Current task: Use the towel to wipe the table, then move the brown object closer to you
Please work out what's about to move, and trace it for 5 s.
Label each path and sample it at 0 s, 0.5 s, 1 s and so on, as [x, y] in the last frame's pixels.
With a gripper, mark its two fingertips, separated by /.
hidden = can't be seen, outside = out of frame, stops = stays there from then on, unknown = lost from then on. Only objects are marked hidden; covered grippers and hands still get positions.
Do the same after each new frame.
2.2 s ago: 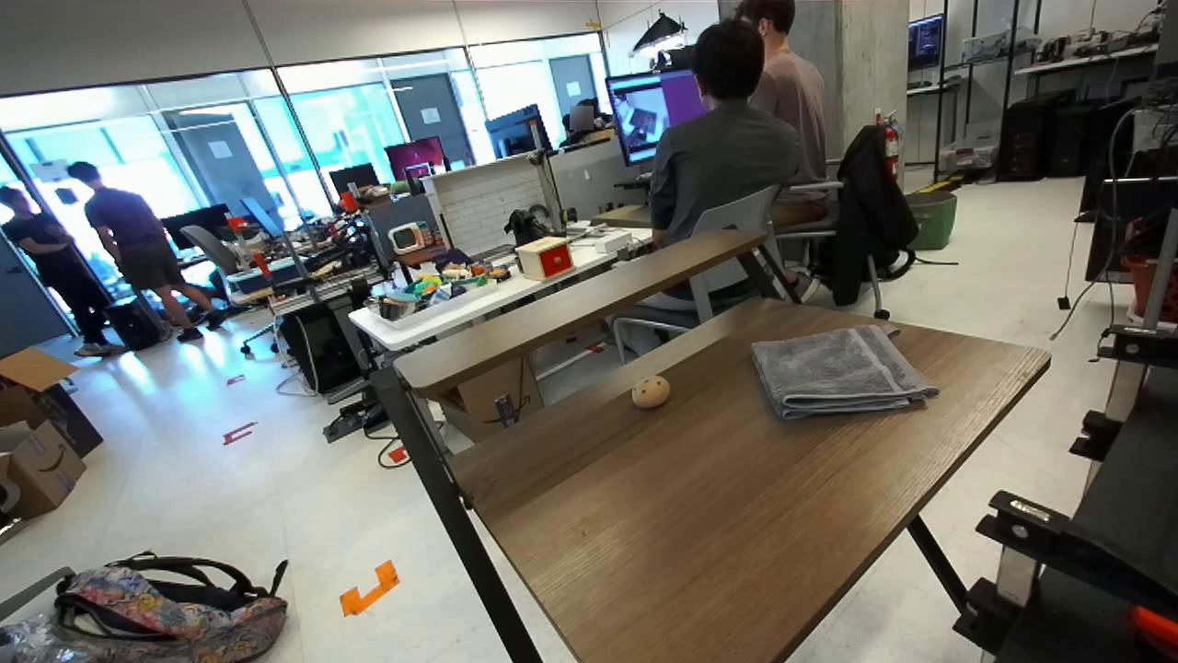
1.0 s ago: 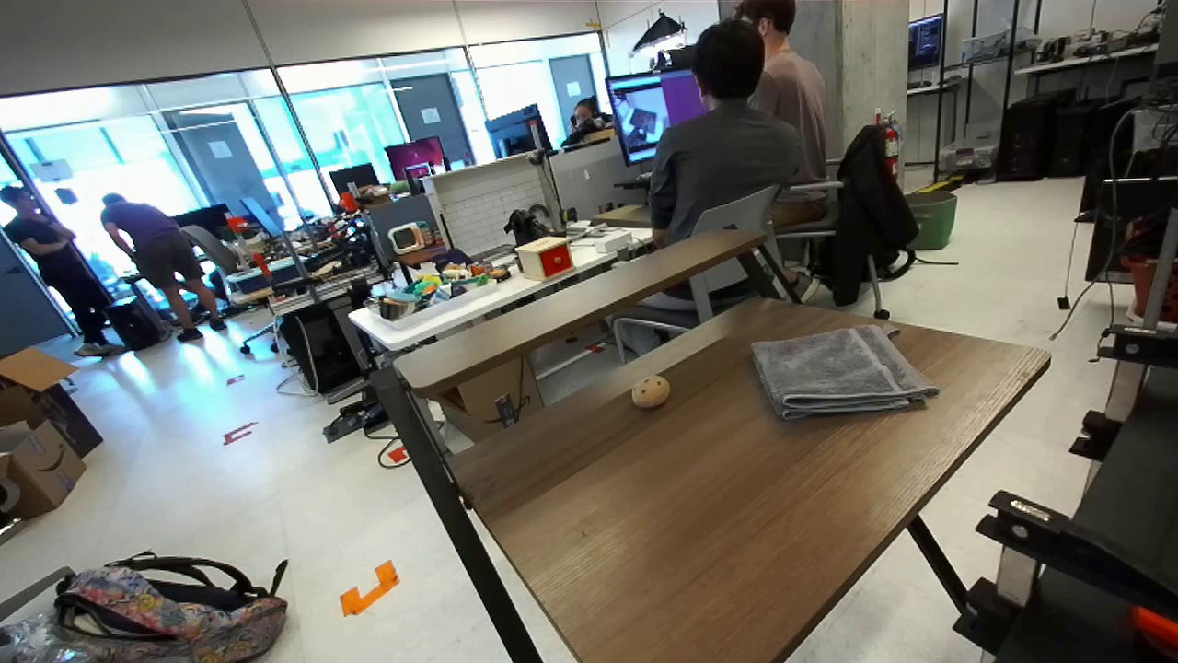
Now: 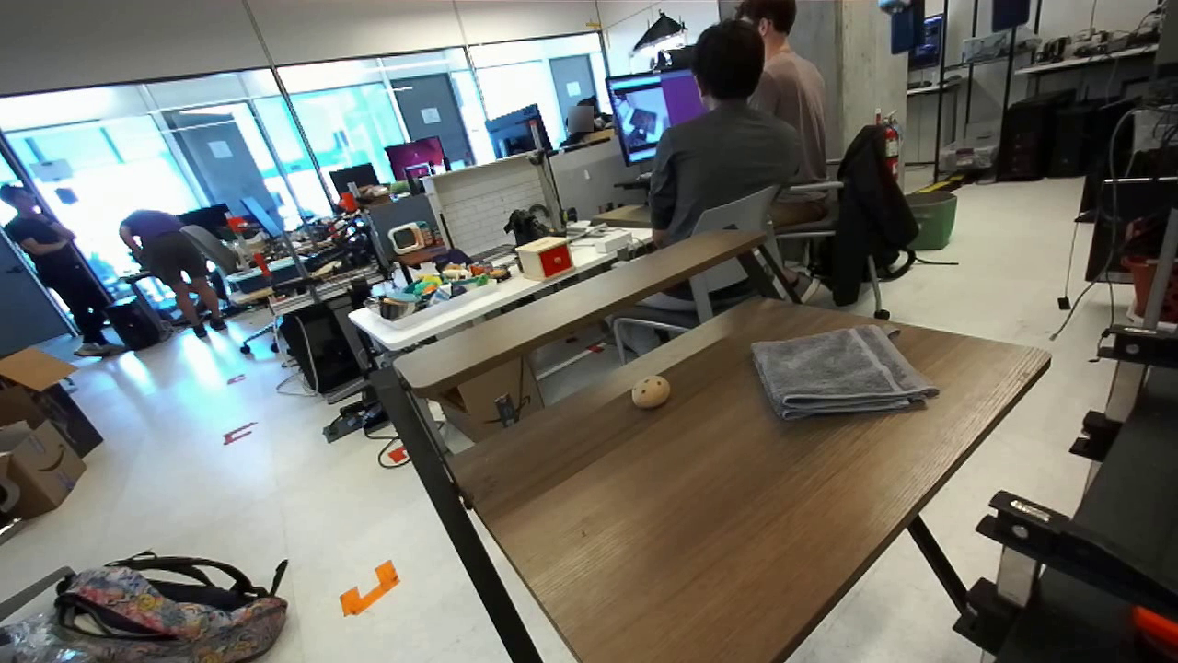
gray towel: [839, 372] [839, 372] [839, 372] [839, 372] [839, 372] [839, 372] [841, 370] [848, 357] [811, 336] [774, 338] [769, 356]
gripper: [1009, 26]/[915, 49] [1001, 48]/[906, 72] [955, 186]/[863, 211] [939, 225]/[853, 245] [924, 263]/[839, 275] [894, 346]/[817, 348] [889, 364]/[814, 364] [893, 375]/[826, 366] [844, 358]/[798, 336] [803, 360]/[767, 332] [784, 387]/[739, 362]

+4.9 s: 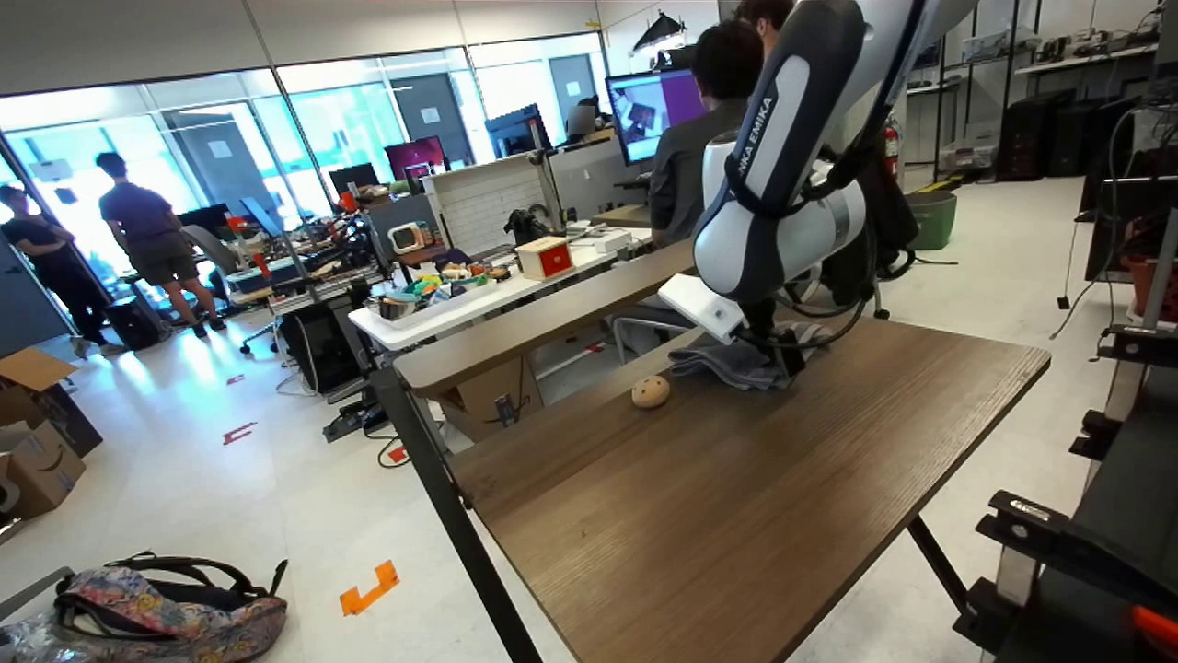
gray towel: [745, 355] [834, 357] [922, 359] [936, 382] [900, 421] [864, 460] [845, 448] [786, 573] [771, 523] [775, 432] [713, 457]
gripper: [774, 383]/[734, 355] [876, 389]/[814, 373] [1009, 366]/[928, 368] [977, 380]/[896, 378] [915, 477]/[821, 470] [917, 479]/[823, 473] [900, 460]/[812, 455] [859, 575]/[752, 569] [814, 516]/[721, 496] [833, 427]/[760, 404] [766, 468]/[691, 440]

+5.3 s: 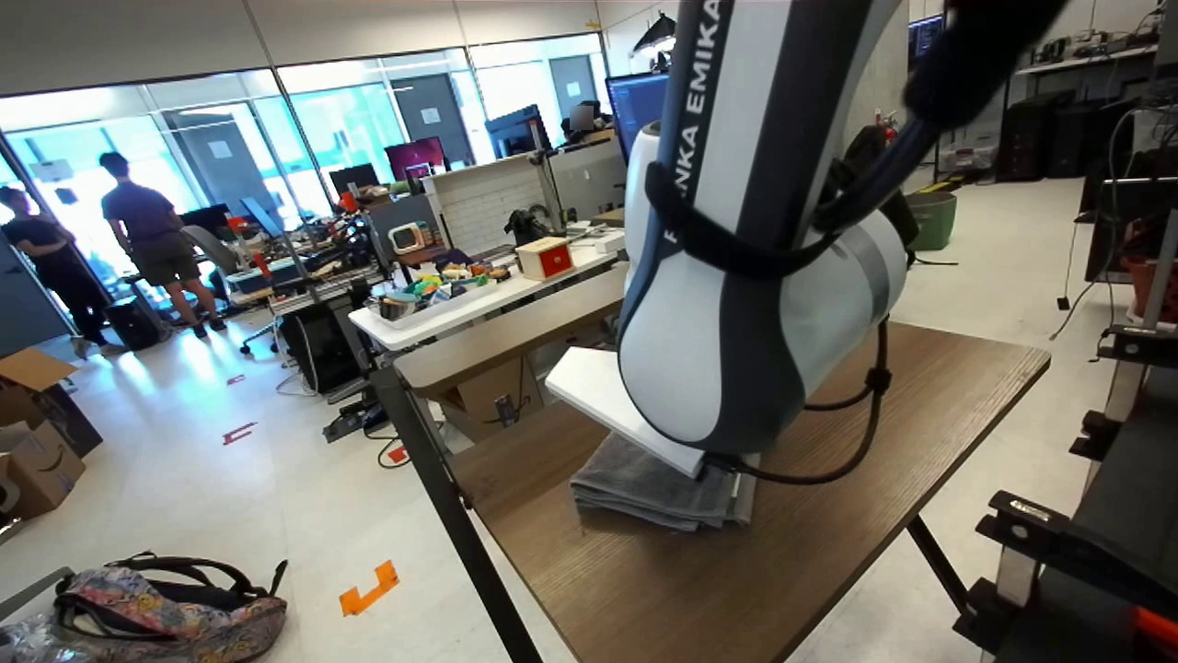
gray towel: [672, 473] [701, 452] [689, 475] [666, 480] [655, 465] [686, 456] [762, 423] [834, 392] [835, 383] [836, 374] [837, 367]
gripper: [701, 469]/[633, 431] [732, 453]/[674, 418] [747, 486]/[683, 455] [691, 502]/[653, 458] [687, 482]/[659, 445] [682, 516]/[638, 479] [762, 468]/[713, 440] [869, 407]/[817, 384] [905, 379]/[851, 357] [858, 338]/[796, 313] [896, 258]/[817, 251]

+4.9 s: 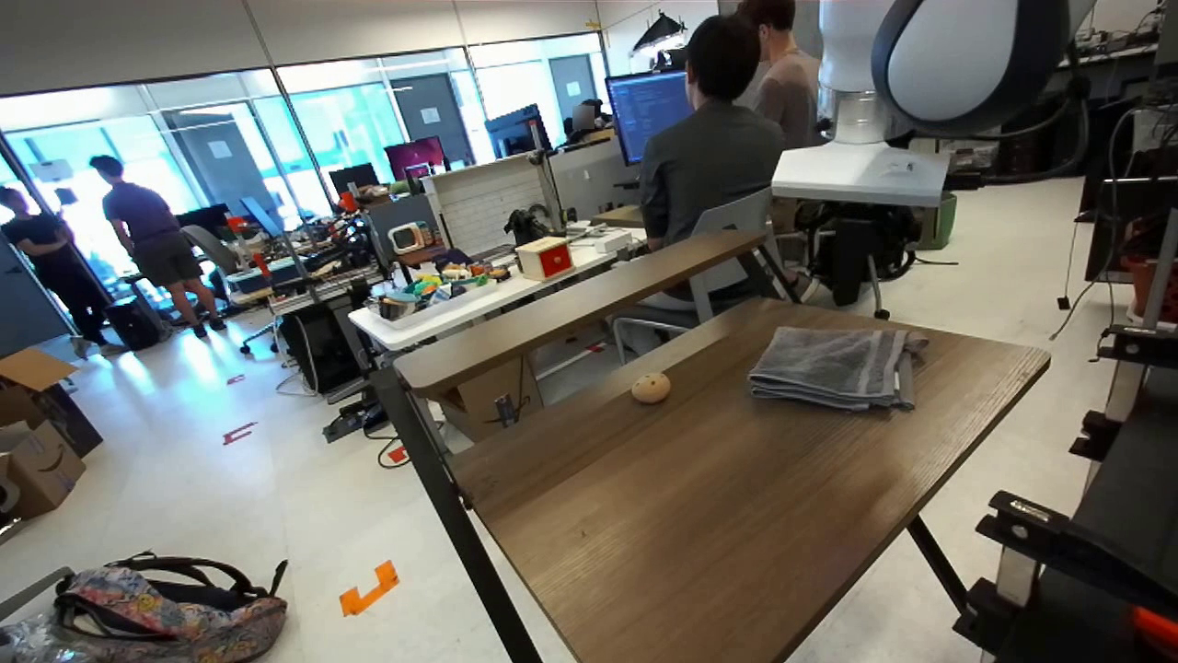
gripper: [894, 261]/[816, 253] [882, 276]/[801, 273] [933, 317]/[852, 332] [931, 323]/[852, 341] [807, 351]/[734, 352] [784, 337]/[713, 335] [731, 327]/[665, 329] [673, 363]/[613, 374] [653, 363]/[600, 380] [659, 367]/[610, 384] [648, 373]/[615, 383]

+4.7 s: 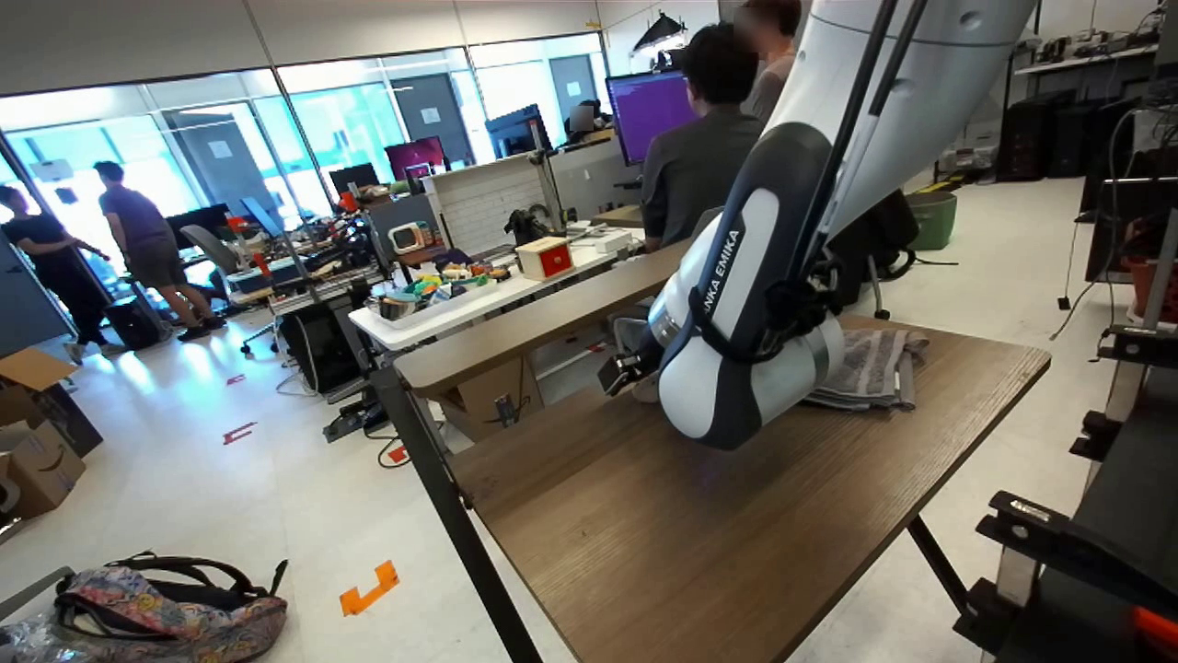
brown plush cookie: [650, 387] [650, 387] [650, 387] [650, 387] [649, 390] [645, 396] [642, 404] [608, 393] [654, 465] [709, 512] [747, 536]
gripper: [661, 372]/[613, 388] [638, 374]/[614, 380] [637, 378]/[599, 388] [654, 377]/[602, 391] [668, 384]/[615, 399] [656, 391]/[625, 399] [648, 403]/[641, 404] [612, 389]/[607, 390] [657, 462]/[650, 463] [710, 510]/[704, 511] [758, 512]/[725, 521]

